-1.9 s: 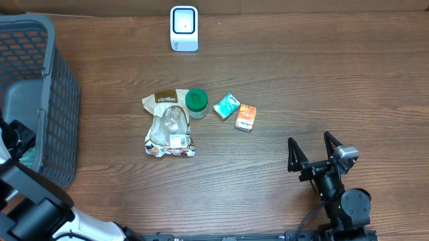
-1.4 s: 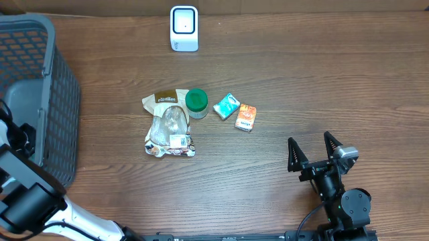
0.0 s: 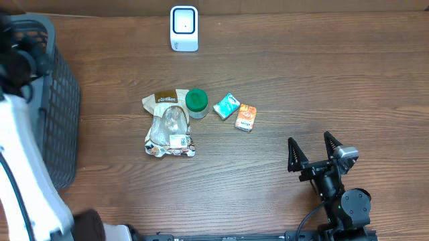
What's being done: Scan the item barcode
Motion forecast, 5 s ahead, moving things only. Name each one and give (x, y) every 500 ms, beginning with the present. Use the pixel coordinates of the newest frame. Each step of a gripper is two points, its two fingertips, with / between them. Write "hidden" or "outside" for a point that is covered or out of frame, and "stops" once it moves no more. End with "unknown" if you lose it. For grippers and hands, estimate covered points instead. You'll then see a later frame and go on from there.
large teal packet: hidden hidden hidden (237, 123) (234, 132) (235, 140) stops
robot's left gripper: (38, 59)/(39, 58) (135, 64)/(135, 64) (220, 93)/(220, 93) (239, 122)/(239, 122) (235, 131)/(236, 131) (233, 130)/(247, 131) (230, 98)/(247, 100) (133, 67)/(172, 64) (81, 67)/(120, 59) (75, 67)/(115, 59) (68, 68)/(109, 61)

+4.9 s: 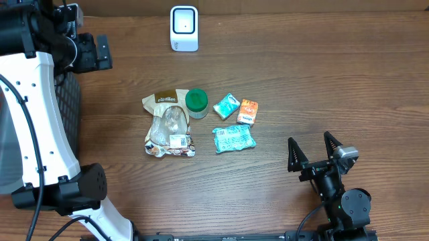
robot's left gripper: (71, 68)/(111, 60) (63, 65)/(105, 59) stops
robot's right gripper: (292, 140)/(324, 133) (292, 140)/(324, 133) (292, 140)/(324, 133) (292, 140)/(324, 133) (292, 140)/(324, 133) (292, 140)/(324, 133) (292, 141)/(324, 132) (285, 128)/(318, 119) (270, 121)/(299, 119) (260, 121)/(278, 122) (239, 118)/(252, 121)

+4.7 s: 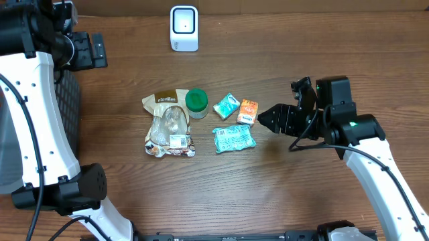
large teal packet: (234, 139) (234, 139) (234, 139) (234, 139) (234, 139) (237, 139) (240, 127) (242, 112) (243, 118) (235, 69) hidden
robot's right gripper: (260, 119)/(275, 122) (224, 124)/(236, 128) (254, 124)/(269, 128) (247, 135)/(259, 135) (244, 136)/(253, 135) (247, 138)/(248, 138) (250, 124)/(250, 124) (264, 122)/(264, 122) (263, 126)/(263, 126) (254, 77)/(254, 77) outside

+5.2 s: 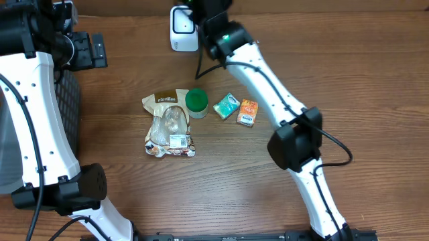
large teal packet: hidden hidden (189, 7) (185, 7) hidden hidden hidden (314, 71) (317, 87) (318, 95) (318, 95)
robot's right gripper: outside (197, 2)/(197, 2) (193, 7)/(193, 7) outside (193, 0)/(193, 0) (260, 6)/(260, 6) (319, 47)/(319, 47) (321, 82)/(321, 82) (323, 87)/(331, 92) (322, 90)/(332, 97) (285, 89)/(297, 94)

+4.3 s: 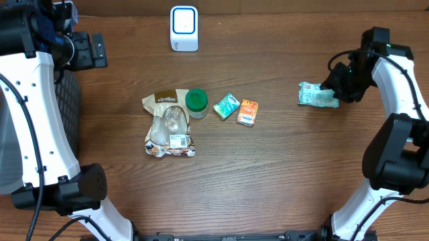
small orange packet: (247, 112) (247, 112) (247, 112) (246, 113) hidden hidden (248, 113) (248, 113) (247, 113) (246, 115) (251, 88)
robot's right gripper: (322, 89)/(332, 96) (304, 84)/(318, 91) (261, 103)/(270, 106) (236, 120)/(243, 122) (224, 124)/(231, 127) (241, 114)/(248, 117) (254, 113)/(261, 115) (251, 114)/(258, 117) (250, 120)/(254, 122) (250, 123)/(250, 123) (255, 97)/(255, 97)

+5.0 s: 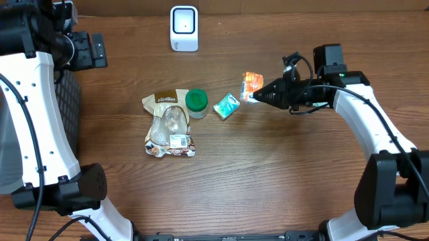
small orange packet: (251, 88) (249, 86) (246, 85) (246, 84) (248, 85) (264, 28) hidden hidden hidden hidden hidden
robot's right gripper: (255, 97)/(255, 97) (251, 95)/(251, 96) (251, 96)/(251, 96) (251, 96)/(251, 96) (250, 95)/(250, 95) (275, 41)/(275, 41) outside (199, 12)/(199, 12) (191, 21)/(191, 21) (192, 21)/(192, 21) (230, 16)/(230, 16)

